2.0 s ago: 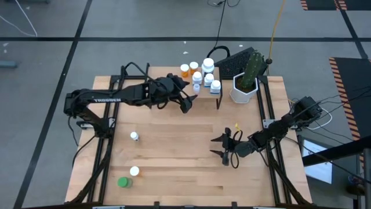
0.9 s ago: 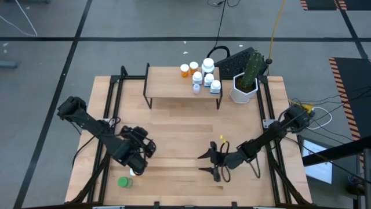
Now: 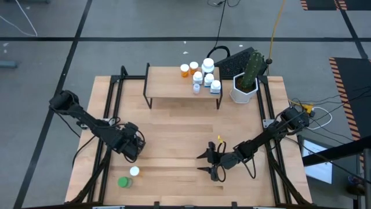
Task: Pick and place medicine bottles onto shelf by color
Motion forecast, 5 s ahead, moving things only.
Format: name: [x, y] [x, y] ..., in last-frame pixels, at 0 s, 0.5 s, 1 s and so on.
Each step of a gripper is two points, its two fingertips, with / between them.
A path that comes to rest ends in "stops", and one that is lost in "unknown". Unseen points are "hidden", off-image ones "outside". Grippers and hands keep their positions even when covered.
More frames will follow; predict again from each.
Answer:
small white medicine bottle: hidden hidden hidden [174, 78] [183, 74] [186, 77] stops
robot's left gripper: [132, 133]/[138, 137] [135, 132]/[141, 135] [156, 103]/[160, 108] [175, 74]/[179, 79] [180, 73]/[184, 78] [182, 75]/[187, 80] [176, 77]/[183, 85] [159, 119]/[165, 127] [140, 158]/[146, 164] [134, 165]/[141, 170] [133, 167]/[141, 172]
robot's right gripper: [197, 168]/[197, 158] [197, 168]/[197, 158] [196, 164]/[196, 154] [197, 161]/[197, 152] [198, 162]/[199, 152] [199, 162]/[199, 153] [200, 161]/[200, 152] [202, 163]/[202, 154] [200, 163]/[201, 154] [199, 161]/[199, 151] [195, 157]/[194, 148]

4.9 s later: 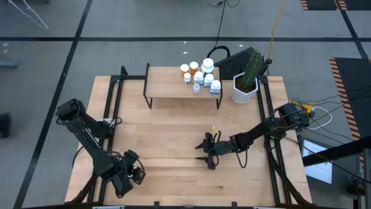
robot's left gripper: [133, 167]/[141, 172] [131, 168]/[140, 173] [131, 171]/[138, 175] [148, 161]/[154, 165] [162, 141]/[167, 146] [174, 113]/[180, 119] [181, 87]/[186, 93] [182, 85]/[188, 91] [183, 82]/[191, 90] [162, 102]/[171, 113] [127, 165]/[136, 176]

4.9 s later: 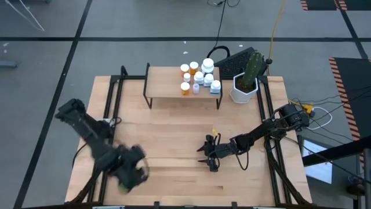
clear bottle with green cap: [125, 182] [125, 182] [125, 182] [125, 182] hidden hidden [167, 86] [169, 73] [170, 70] [164, 75] [160, 74]
robot's left gripper: [136, 158]/[144, 170] [116, 175]/[126, 184] [118, 176]/[128, 186] [120, 177]/[126, 184] [143, 162]/[146, 170] [163, 127]/[165, 136] [166, 88]/[168, 96] [167, 68]/[170, 75] [167, 66]/[171, 73] [168, 65]/[172, 73] [158, 67]/[164, 75]

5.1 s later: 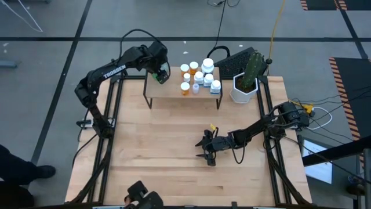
clear bottle with green cap: [159, 73] [160, 72] [165, 89] [171, 106] [179, 124] [182, 128] [182, 131] [193, 128] [198, 127] [191, 116] [177, 95]
robot's left gripper: [157, 67]/[164, 75] [155, 72]/[161, 79] [156, 79]/[161, 86] [170, 111]/[173, 119] [175, 122]/[177, 131] [179, 126]/[180, 135] [182, 124]/[183, 136] [191, 118]/[190, 134] [199, 119]/[199, 135] [198, 120]/[198, 131] [178, 94]/[180, 104]
robot's right gripper: [196, 155]/[195, 146] [196, 156]/[195, 147] [195, 153]/[193, 143] [187, 131]/[188, 121] [184, 130]/[185, 119] [185, 131]/[185, 121] [184, 135]/[184, 126] [194, 133]/[192, 123] [201, 133]/[198, 122] [201, 132]/[198, 122] [194, 125]/[194, 112]

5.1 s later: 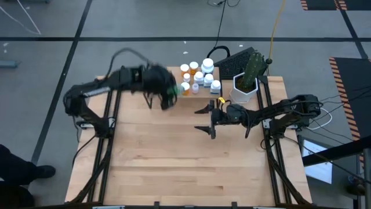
clear bottle with green cap: [174, 91] [169, 72] [172, 76] [175, 78] [175, 78] [175, 78] [175, 78] [173, 77] [172, 89] [176, 121] [181, 135]
robot's left gripper: [174, 86]/[177, 95] [167, 69]/[171, 75] [168, 69]/[173, 75] [169, 67]/[175, 76] [166, 66]/[172, 77] [170, 66]/[176, 78] [173, 70]/[176, 82] [172, 74]/[174, 83] [163, 79]/[165, 87] [173, 115]/[175, 124] [179, 132]/[181, 141]
robot's right gripper: [194, 126]/[194, 112] [193, 126]/[193, 113] [193, 124]/[194, 111] [193, 124]/[194, 111] [194, 125]/[194, 112] [194, 127]/[194, 114] [194, 127]/[194, 114] [194, 127]/[194, 114] [194, 129]/[194, 116] [192, 135]/[193, 121] [186, 141]/[187, 128]

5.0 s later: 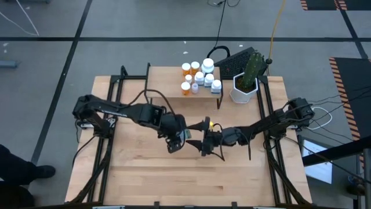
clear bottle with green cap: [181, 135] [184, 141] [185, 141] [190, 131] [196, 125] [194, 122] [192, 118] [191, 114] [183, 99] [175, 84] [169, 72]
robot's left gripper: [179, 132]/[181, 141] [182, 138]/[183, 148] [184, 138]/[185, 148] [195, 122]/[195, 137] [193, 117]/[195, 133] [195, 119]/[199, 133] [193, 122]/[195, 132] [186, 108]/[188, 118] [169, 83]/[172, 91] [163, 77]/[167, 83] [161, 70]/[165, 76]
robot's right gripper: [186, 141]/[187, 128] [187, 147]/[185, 135] [186, 145]/[185, 136] [193, 135]/[192, 125] [200, 129]/[198, 119] [203, 131]/[200, 120] [203, 130]/[200, 120] [198, 127]/[196, 112] [193, 132]/[191, 118] stops

